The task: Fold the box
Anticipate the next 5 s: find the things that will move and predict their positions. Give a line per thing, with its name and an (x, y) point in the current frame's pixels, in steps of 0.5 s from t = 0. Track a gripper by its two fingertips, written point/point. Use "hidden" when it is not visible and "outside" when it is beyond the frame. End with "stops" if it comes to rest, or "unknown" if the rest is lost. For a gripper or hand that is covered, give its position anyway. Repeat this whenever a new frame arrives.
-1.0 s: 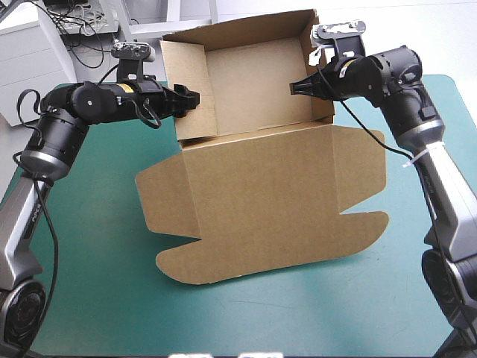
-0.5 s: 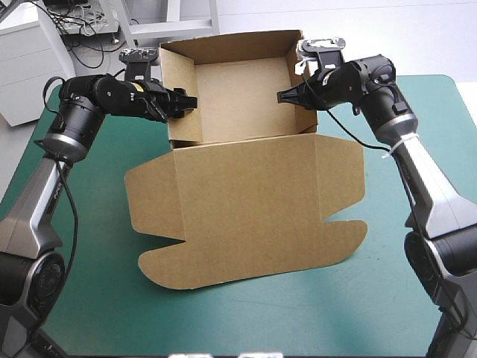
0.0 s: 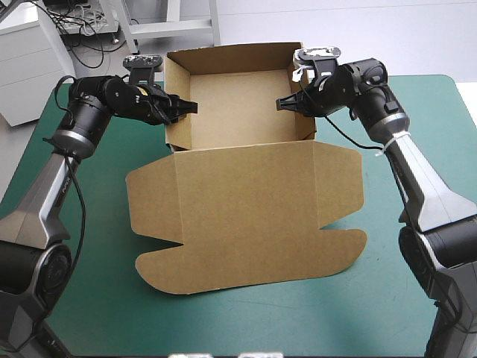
brown cardboard box: (244, 177) (242, 188) (254, 212) (254, 225) (256, 228) (260, 228) (260, 229) (260, 229) (261, 230) (271, 228) (310, 211)
left gripper: (171, 122)/(176, 121) (170, 129)/(174, 128) (185, 150)/(189, 149) (188, 162)/(192, 161) (185, 165)/(198, 167) (168, 163)/(194, 168) (136, 156)/(166, 161) (117, 191)/(146, 197) (107, 255)/(132, 262) (100, 291)/(123, 300) (99, 291)/(122, 300)
right gripper: (303, 115)/(308, 115) (301, 125)/(306, 125) (305, 145)/(310, 144) (304, 157)/(308, 157) (292, 162)/(310, 159) (283, 158)/(319, 152) (291, 138)/(325, 132) (296, 137)/(321, 132) (299, 147)/(311, 145) (306, 149)/(311, 148) (342, 133)/(346, 131)

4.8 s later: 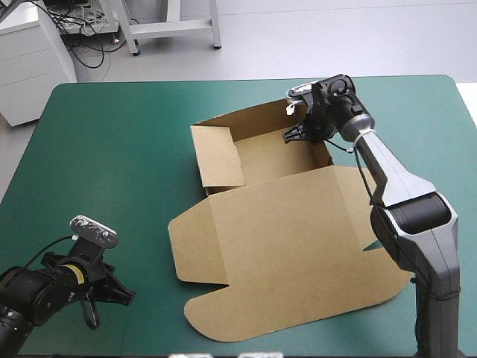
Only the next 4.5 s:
brown cardboard box: (285, 226) (338, 194) (381, 193) (417, 192) stops
left gripper: (99, 291)/(122, 300) (99, 291)/(122, 300) (97, 292)/(120, 302) (95, 294)/(118, 304) (96, 293)/(119, 303) (98, 289)/(122, 299) (101, 285)/(126, 295) (106, 288)/(130, 299) (110, 298)/(132, 310) (110, 300)/(132, 312)
right gripper: (313, 145)/(317, 143) (374, 119)/(378, 118) (429, 127)/(432, 128) (474, 132)/(476, 134) (468, 114)/(476, 118) (457, 95)/(465, 98) (392, 151)/(408, 155) (361, 229)/(379, 230) (375, 303)/(389, 296) (377, 318)/(390, 308)

